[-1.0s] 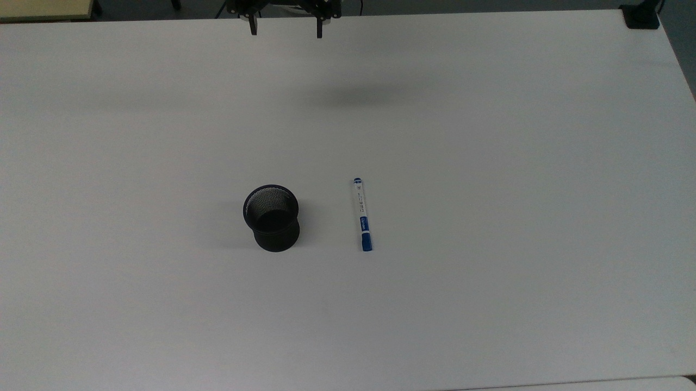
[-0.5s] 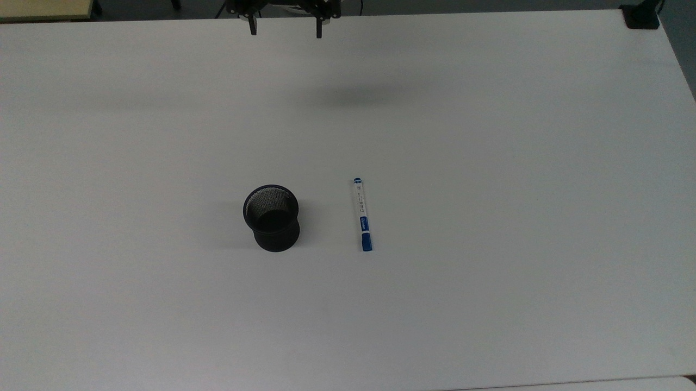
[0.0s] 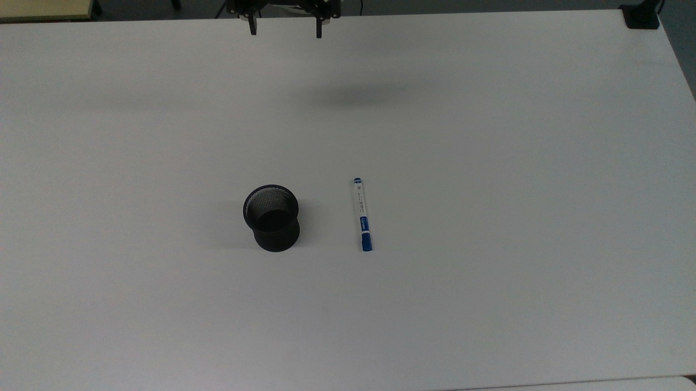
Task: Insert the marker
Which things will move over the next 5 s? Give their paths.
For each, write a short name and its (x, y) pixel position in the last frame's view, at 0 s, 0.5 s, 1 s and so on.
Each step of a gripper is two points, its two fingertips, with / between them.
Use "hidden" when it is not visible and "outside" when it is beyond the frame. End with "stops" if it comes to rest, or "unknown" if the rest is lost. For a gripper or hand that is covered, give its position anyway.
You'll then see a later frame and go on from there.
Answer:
blue and white marker: (363, 214) (363, 214) (363, 214) (363, 214) (363, 214) (363, 214) (363, 214) (365, 215) (367, 218) (343, 206) (295, 202)
gripper: (258, 31)/(317, 34) (258, 38)/(317, 41) (261, 80)/(320, 82) (301, 142)/(357, 144) (331, 174)/(384, 181) (343, 201)/(392, 210) (344, 229)/(386, 235) (357, 241)/(372, 243) (360, 243)/(370, 245) (353, 232)/(365, 235) (267, 219)/(278, 224)

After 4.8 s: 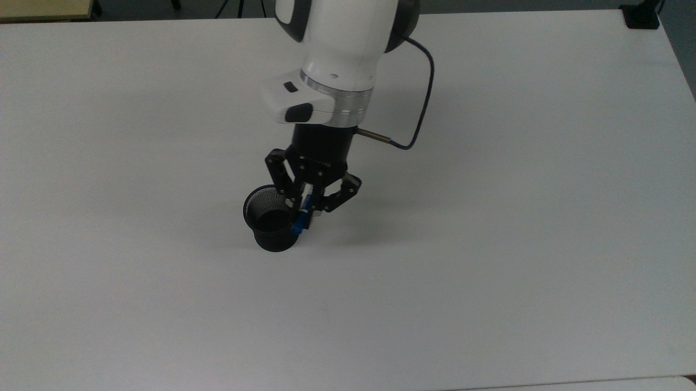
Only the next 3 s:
blue and white marker: (308, 200) (268, 205) (249, 215) (260, 222) (268, 221) stops
gripper: (297, 220)/(308, 224) (227, 221)/(237, 227) (236, 241)/(246, 246) (238, 245)/(250, 251) (231, 238)/(264, 254) (273, 190)/(330, 210) (282, 94)/(343, 97)

